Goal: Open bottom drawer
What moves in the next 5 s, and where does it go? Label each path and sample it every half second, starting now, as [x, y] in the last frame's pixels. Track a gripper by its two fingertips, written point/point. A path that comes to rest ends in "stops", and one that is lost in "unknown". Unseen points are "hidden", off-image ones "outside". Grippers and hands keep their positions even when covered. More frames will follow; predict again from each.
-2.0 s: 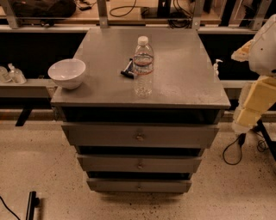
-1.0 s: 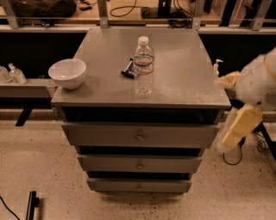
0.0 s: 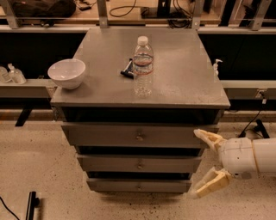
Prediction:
robot gripper: [194, 131]/[191, 196] [194, 147]/[198, 210] [191, 162]/[202, 218] [192, 161]/[200, 218] [194, 163]/[197, 218] [188, 167]/[189, 218] [182, 172]/[181, 218] [180, 175]/[179, 218] [177, 177]/[178, 218] [174, 180]/[176, 218] [171, 181]/[174, 218]

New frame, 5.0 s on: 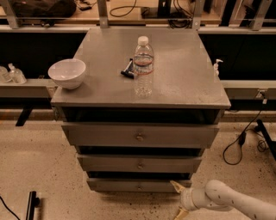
gray drawer with knob: [139, 182] [139, 182] [139, 182] [139, 182] [139, 182] [139, 183] [138, 186] [138, 189] stops
robot gripper: [171, 181]/[174, 218] [170, 179]/[173, 218] [171, 175]/[174, 213] [172, 174]/[173, 208] [171, 175]/[171, 202] [170, 179]/[169, 197] [170, 185]/[170, 192] [170, 190]/[170, 193] [169, 191]/[169, 193] [169, 188]/[169, 202] [168, 184]/[170, 209]

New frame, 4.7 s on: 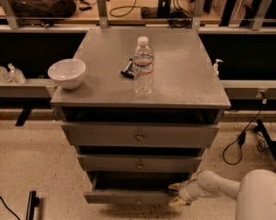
robot gripper: [168, 187]/[169, 205] [168, 183]/[171, 211] [168, 179]/[172, 217] [164, 184]/[169, 216] [161, 189]/[164, 211] [161, 193]/[163, 209] [161, 196]/[163, 207] [161, 196]/[166, 214] [162, 186]/[172, 218] [163, 186]/[171, 218] [164, 186]/[171, 218]

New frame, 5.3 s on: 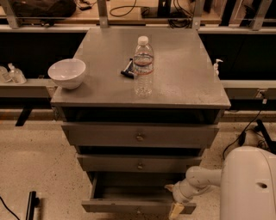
robot gripper: [165, 186]/[170, 218] [168, 192]/[169, 205] [168, 196]/[169, 200] [168, 198]/[169, 200] [169, 196]/[170, 199] [170, 194]/[170, 197] [167, 194]/[168, 197] [165, 195]/[165, 198] [164, 196]/[164, 198] [163, 197]/[164, 199] [163, 200]/[164, 203]

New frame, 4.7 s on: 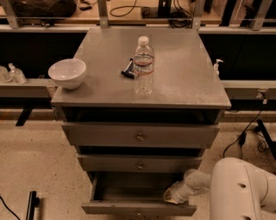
robot gripper: [163, 198]/[164, 200] [163, 201]/[164, 204] [162, 201]/[163, 204] [162, 201]/[162, 204] [163, 196]/[164, 199] [166, 190]/[167, 193] [166, 188]/[167, 191] [164, 191]/[165, 194] [160, 193]/[161, 196] [158, 195]/[159, 198] [157, 197]/[158, 200]

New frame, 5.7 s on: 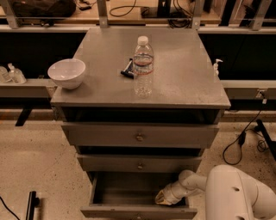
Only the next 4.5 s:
robot gripper: [155, 200]/[156, 203] [155, 203]/[156, 206] [155, 206]/[157, 209] [154, 208]/[156, 211] [149, 205]/[151, 208] [149, 204]/[151, 208] [150, 204]/[151, 207] [151, 204]/[152, 207] [151, 205]/[152, 208] [150, 206]/[151, 210]

